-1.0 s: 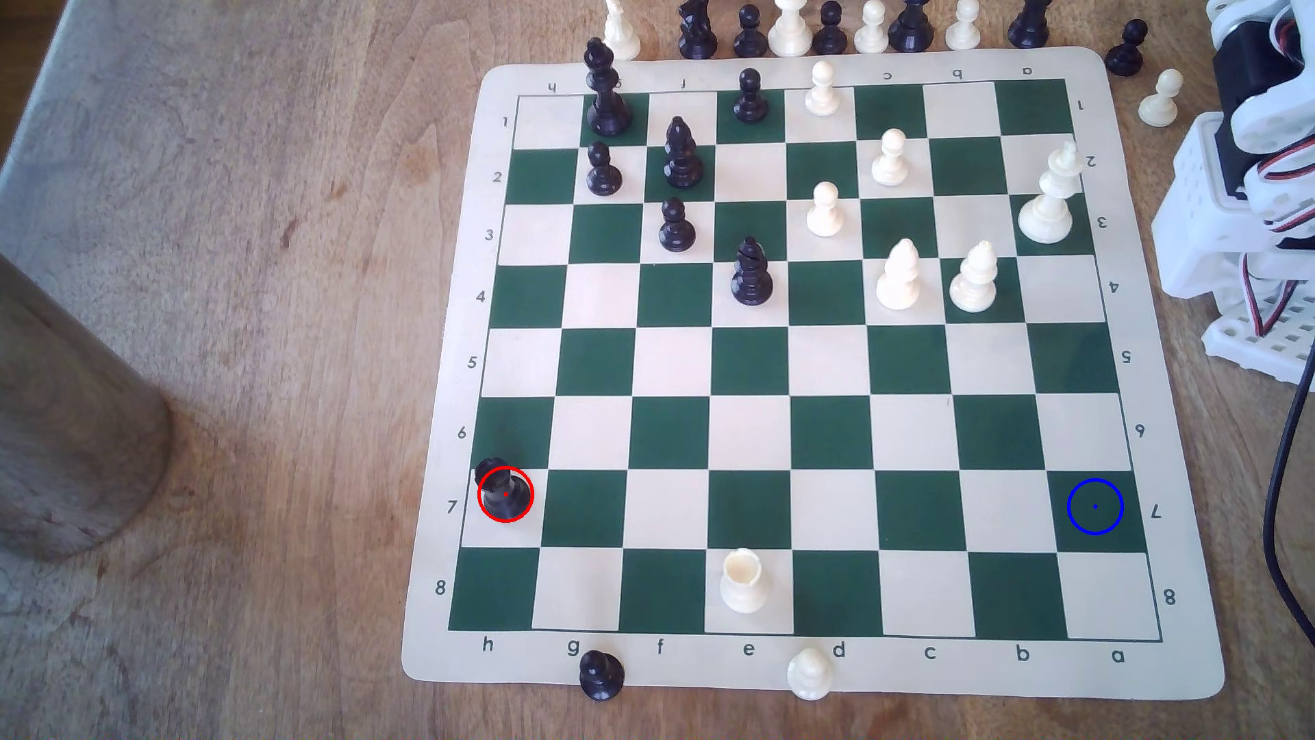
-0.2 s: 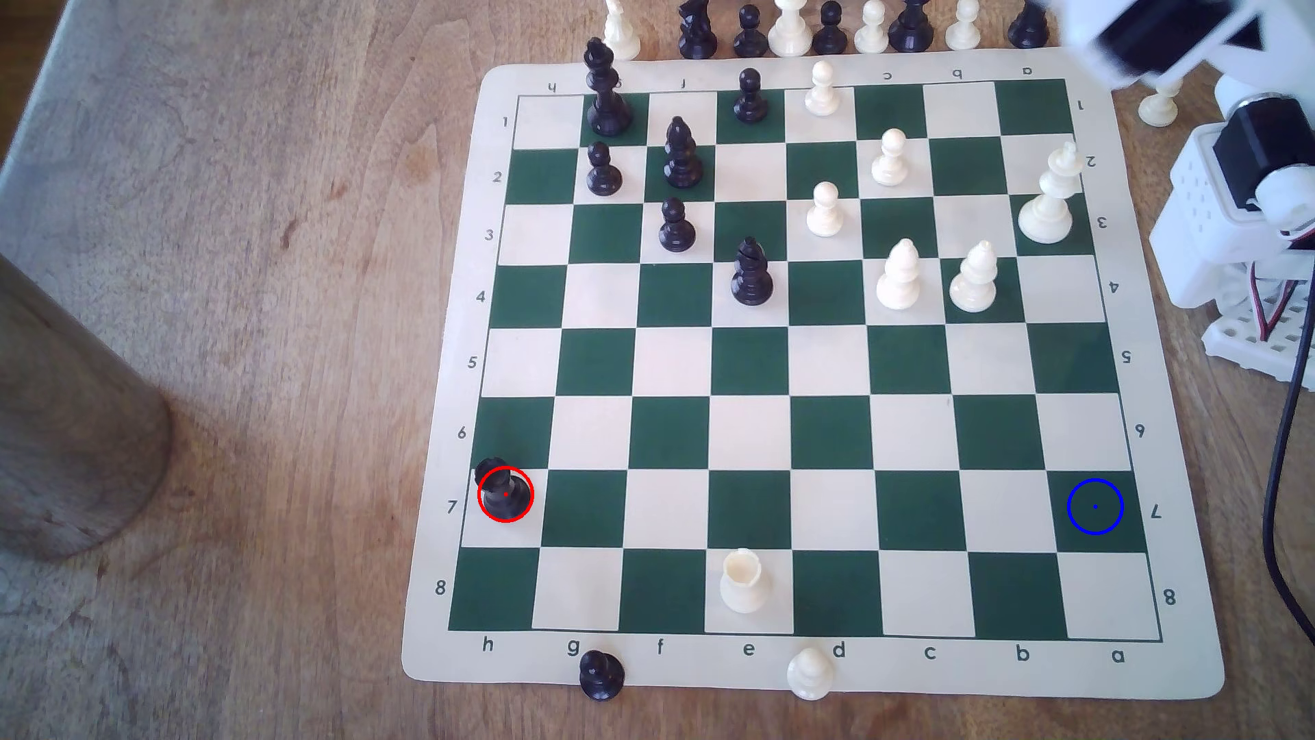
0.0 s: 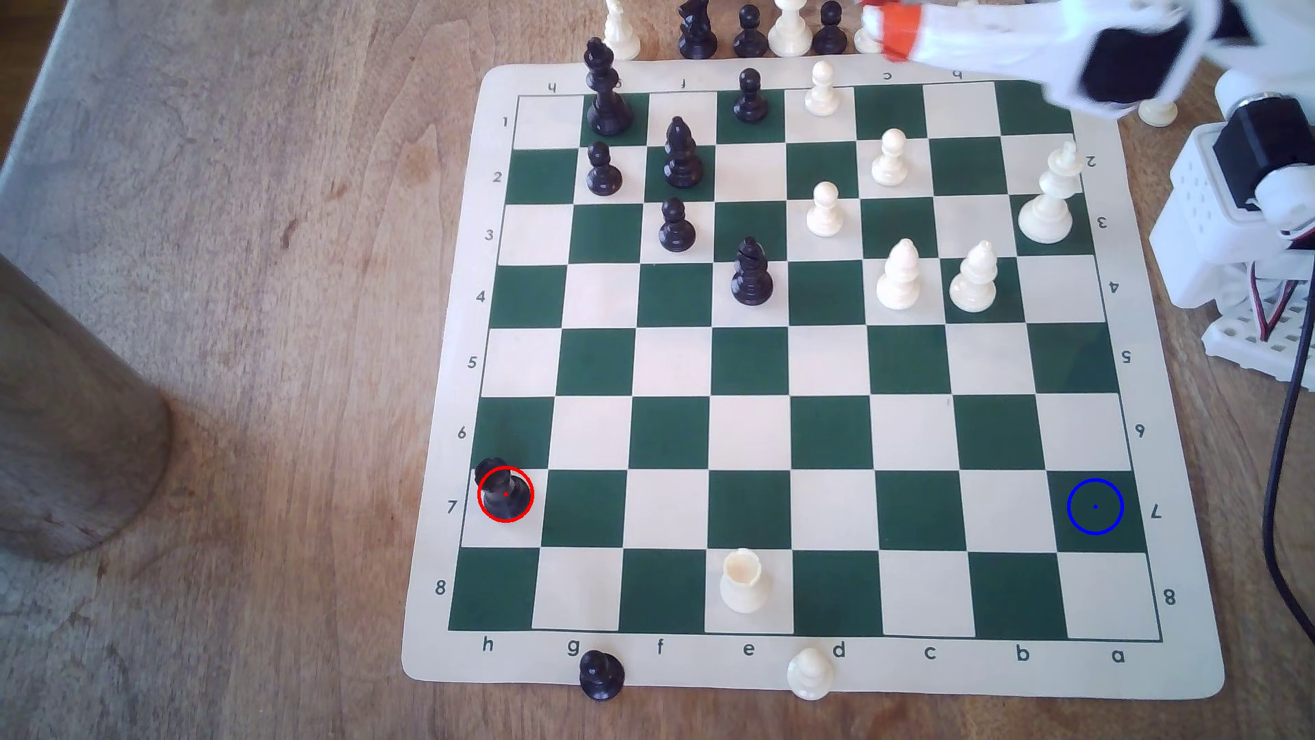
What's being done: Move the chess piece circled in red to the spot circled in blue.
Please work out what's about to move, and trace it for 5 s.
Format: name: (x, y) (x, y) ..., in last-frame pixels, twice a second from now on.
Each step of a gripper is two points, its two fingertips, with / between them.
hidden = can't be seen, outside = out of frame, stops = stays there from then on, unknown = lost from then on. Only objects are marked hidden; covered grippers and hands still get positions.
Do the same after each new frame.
black chess piece: (501, 489) (501, 489) (501, 489) (501, 489) (501, 489) (501, 489) (501, 489) (496, 482) (488, 470) (529, 447) (705, 428)
gripper: (889, 34)/(886, 20) (777, 259)/(760, 219) (640, 384)/(626, 334) (590, 462)/(578, 410) (547, 470)/(538, 419) (537, 471)/(529, 423) (519, 485)/(512, 438) (519, 500)/(512, 460) (518, 498)/(516, 486) (498, 458)/(496, 444) (762, 415)/(756, 400)

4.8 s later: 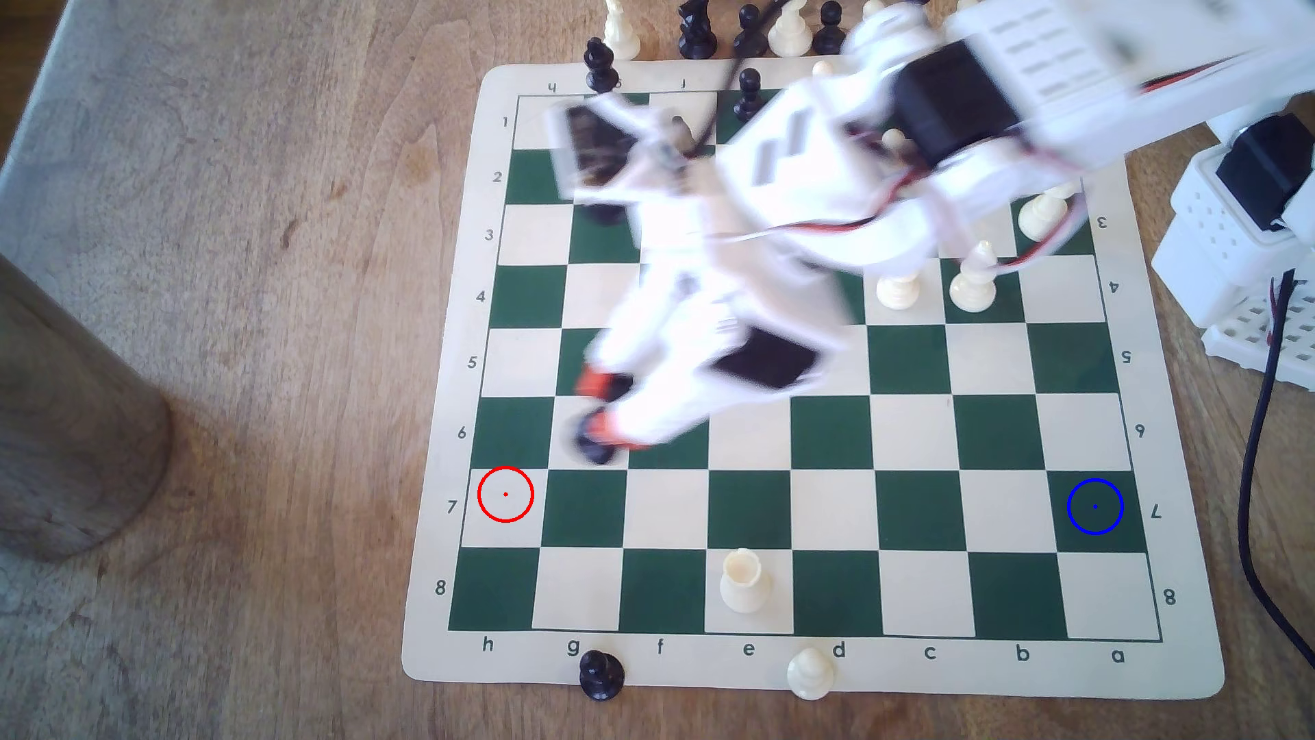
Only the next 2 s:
black chess piece: (602, 423) (860, 436) (1069, 450) (1082, 471) (1094, 491)
gripper: (623, 441)/(619, 427) (947, 406)/(937, 392) (1119, 472)/(1106, 461) (1144, 489)/(1131, 480) (1126, 518)/(1113, 508)

